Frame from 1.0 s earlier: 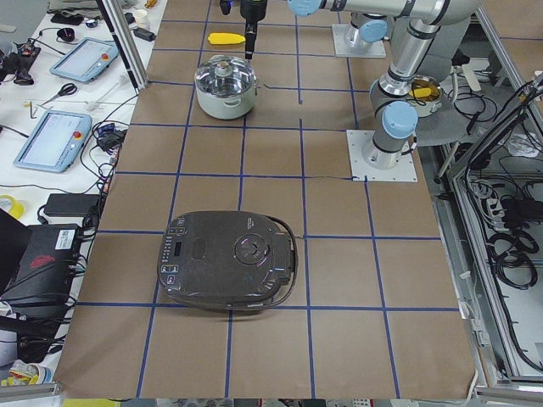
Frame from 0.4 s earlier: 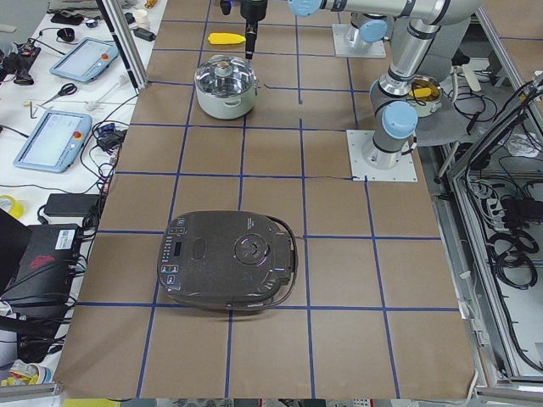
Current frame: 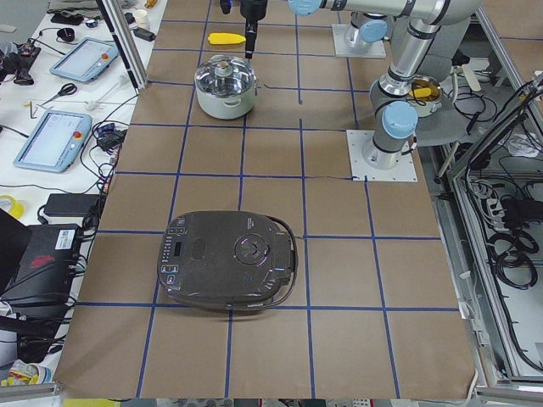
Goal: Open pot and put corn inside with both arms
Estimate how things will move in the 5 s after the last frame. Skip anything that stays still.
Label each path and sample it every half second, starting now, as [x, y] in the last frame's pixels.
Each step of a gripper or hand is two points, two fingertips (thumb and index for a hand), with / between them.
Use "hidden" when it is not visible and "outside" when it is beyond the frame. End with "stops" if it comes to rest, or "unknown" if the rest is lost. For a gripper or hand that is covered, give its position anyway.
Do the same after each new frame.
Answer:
glass pot lid: [225, 75] [225, 75] [225, 75] [225, 75] [225, 75] [225, 75] [225, 75] [225, 75] [224, 72] [224, 85] [225, 115]
right gripper: [249, 58]/[249, 53] [239, 57]/[239, 51] [226, 54]/[227, 49] [220, 58]/[220, 53] [219, 69]/[220, 62] [220, 73]/[221, 67] [221, 74]/[222, 68] [222, 73]/[222, 68] [222, 69]/[222, 65] [222, 82]/[222, 78] [222, 113]/[222, 109]
human hand: outside outside [14, 42]/[19, 40] [16, 45]/[23, 42] [21, 50]/[28, 47] stops

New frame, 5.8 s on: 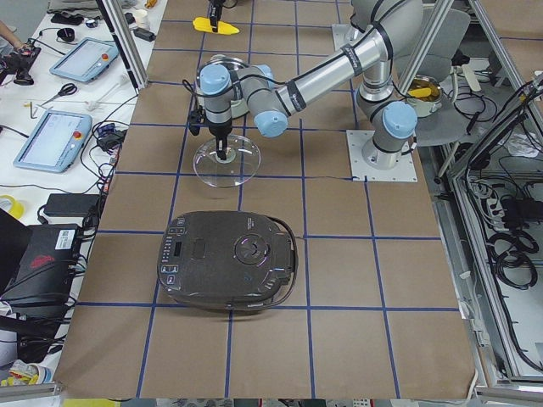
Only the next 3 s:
glass pot lid: [227, 160] [230, 165] [233, 170] stops
yellow corn cob: [216, 26] [223, 53] [229, 79] [223, 87] stops
right gripper: [222, 159]/[222, 154] [226, 164]/[226, 159] [230, 168]/[230, 163] [230, 171]/[231, 165] [234, 135]/[235, 129] [239, 98]/[239, 92] [242, 70]/[243, 64]
left gripper: [215, 31]/[216, 25] [222, 58]/[223, 51] [228, 82]/[229, 75] [227, 83]/[228, 75] outside outside outside

